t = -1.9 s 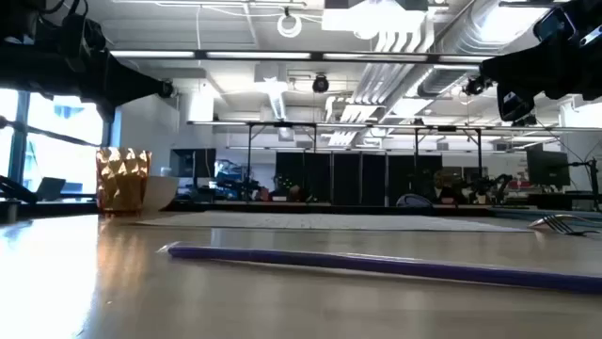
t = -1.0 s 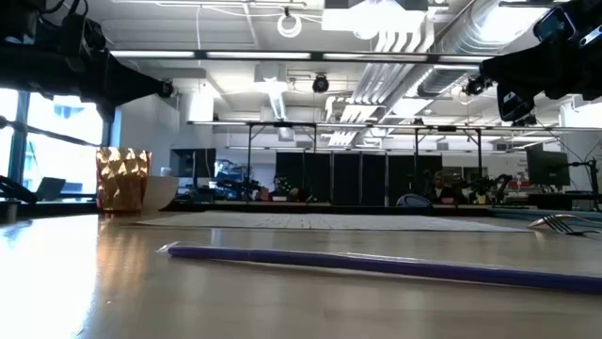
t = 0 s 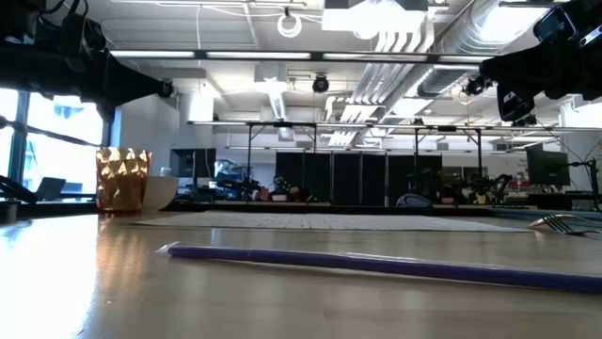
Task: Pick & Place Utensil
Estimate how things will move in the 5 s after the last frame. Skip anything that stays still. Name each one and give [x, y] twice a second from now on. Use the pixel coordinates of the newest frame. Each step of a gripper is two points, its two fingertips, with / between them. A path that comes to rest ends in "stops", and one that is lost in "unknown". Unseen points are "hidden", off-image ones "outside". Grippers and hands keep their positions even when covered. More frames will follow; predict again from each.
robot's left gripper: [163, 93]/[163, 93] [163, 70]/[163, 70] [175, 46]/[175, 46] [197, 81]/[197, 81] [186, 136]/[197, 135] [177, 168]/[188, 169] [176, 169]/[188, 169] [167, 175]/[180, 177] [161, 186]/[174, 188] [168, 184]/[181, 186] [168, 185]/[179, 186]

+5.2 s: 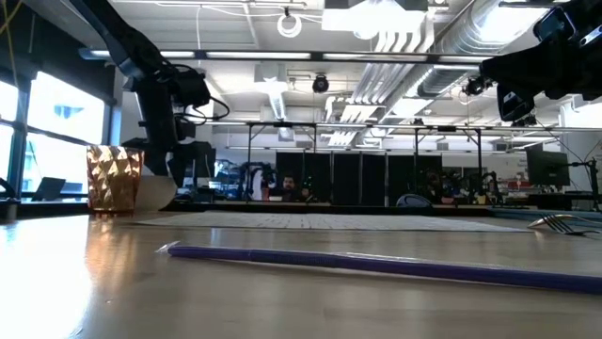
white bowl: [144, 193] [144, 193] [145, 193] [142, 193] [141, 193] [164, 178] [202, 162] [265, 167] [305, 180] [317, 188] [316, 193]
robot's left gripper: [168, 185]/[180, 186] [168, 183]/[179, 185] [171, 183]/[182, 185] [164, 186]/[175, 188] [169, 186]/[171, 187] [180, 172]/[180, 172] [228, 148]/[228, 148] [287, 158]/[287, 158] [331, 170]/[332, 170] [331, 180]/[331, 180] [329, 188]/[329, 188]

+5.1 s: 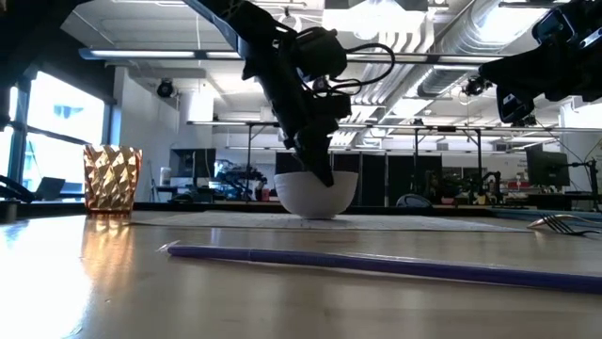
amber faceted cup: [111, 180] [111, 180] [111, 180] [111, 180] [111, 180] [111, 180] [115, 180] [122, 181] [129, 182] [133, 182] [137, 176]
robot's left gripper: [329, 187]/[329, 188] [321, 164]/[328, 165] [250, 107]/[260, 112] [103, 139]/[142, 157] [70, 175]/[125, 178] [68, 192]/[123, 193] [91, 204]/[141, 204] [99, 205]/[146, 205] [110, 201]/[156, 201] [116, 194]/[160, 192] [119, 195]/[161, 194]

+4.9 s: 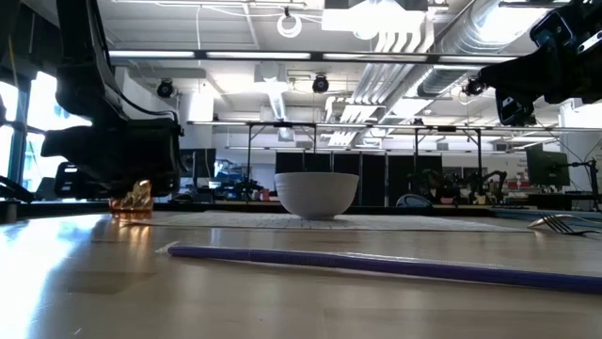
amber faceted cup: [133, 182] [156, 153] [172, 110] [187, 66] [197, 43] [199, 51] [200, 55] [200, 59] [206, 54] [213, 49] [215, 39]
robot's left gripper: [118, 195]/[158, 195] [145, 171]/[183, 169] [211, 121]/[229, 103] [224, 74]/[210, 36] [224, 75]/[210, 36] [231, 85]/[217, 50] [229, 88]/[215, 53] [226, 95]/[212, 62] [232, 79]/[218, 39] [242, 80]/[228, 38] [246, 68]/[232, 22]
robot's right gripper: [479, 75]/[478, 75] [478, 75]/[478, 75] [479, 75]/[478, 75] [478, 66]/[477, 66] [479, 20]/[479, 20] [466, 21]/[466, 21] [383, 39]/[380, 46] [301, 22]/[303, 56] [235, 62]/[252, 93] [206, 65]/[228, 98] [206, 59]/[227, 96]

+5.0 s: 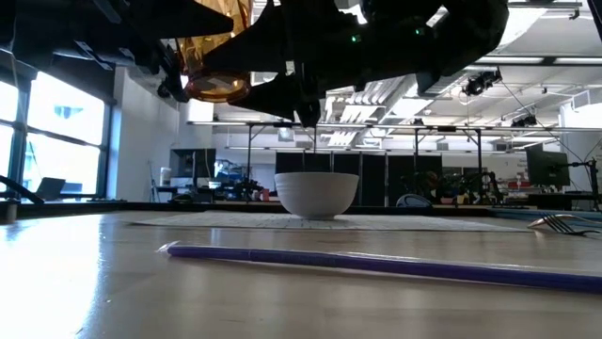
amber faceted cup: [215, 39] [225, 39] [231, 38] [246, 41] [312, 45] [340, 46] [340, 46] [340, 49] [341, 58] [377, 91] [410, 132]
robot's left gripper: [246, 68]/[232, 22] [257, 70]/[245, 25] [263, 73]/[253, 23] [234, 91]/[218, 47] [238, 80]/[227, 30] [269, 86]/[272, 42] [288, 59]/[294, 26] [289, 56]/[294, 33] [281, 78]/[280, 61] [288, 32]/[287, 13] [269, 62]/[268, 47]
robot's right gripper: [206, 59]/[227, 96] [205, 55]/[225, 95] [207, 58]/[226, 94] [225, 67]/[246, 98] [304, 61]/[311, 90] [327, 71]/[325, 101] [327, 75]/[325, 104] [322, 81]/[324, 110] [329, 94]/[329, 120] [368, 100]/[383, 114] [401, 165]/[425, 166]

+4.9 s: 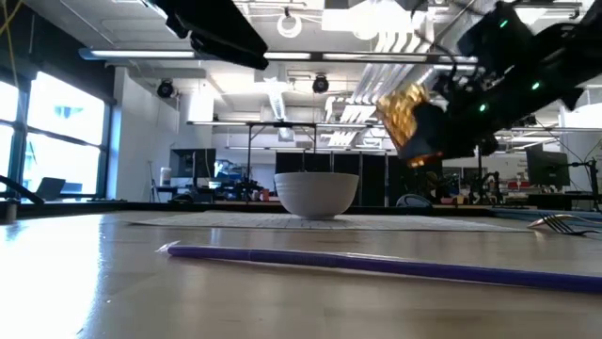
amber faceted cup: [409, 124] [415, 162] [412, 181] [415, 182] [418, 183] [420, 184] [423, 186] [424, 187] [424, 187] [421, 187] [417, 187]
robot's left gripper: [267, 65]/[266, 50] [267, 65]/[265, 50] [259, 71]/[256, 55] [248, 56]/[239, 38] [248, 59]/[240, 40] [245, 62]/[238, 44] [245, 62]/[238, 44] [241, 83]/[237, 70] [220, 176]/[226, 173] [210, 219]/[219, 222] [212, 217]/[222, 220]
robot's right gripper: [398, 157]/[421, 160] [400, 188]/[428, 191] [397, 206]/[426, 209] [396, 212]/[425, 213] [395, 216]/[425, 217] [398, 219]/[429, 218] [407, 215]/[437, 214] [423, 212]/[451, 212] [442, 202]/[466, 211] [445, 221]/[468, 227] [446, 199]/[467, 200]

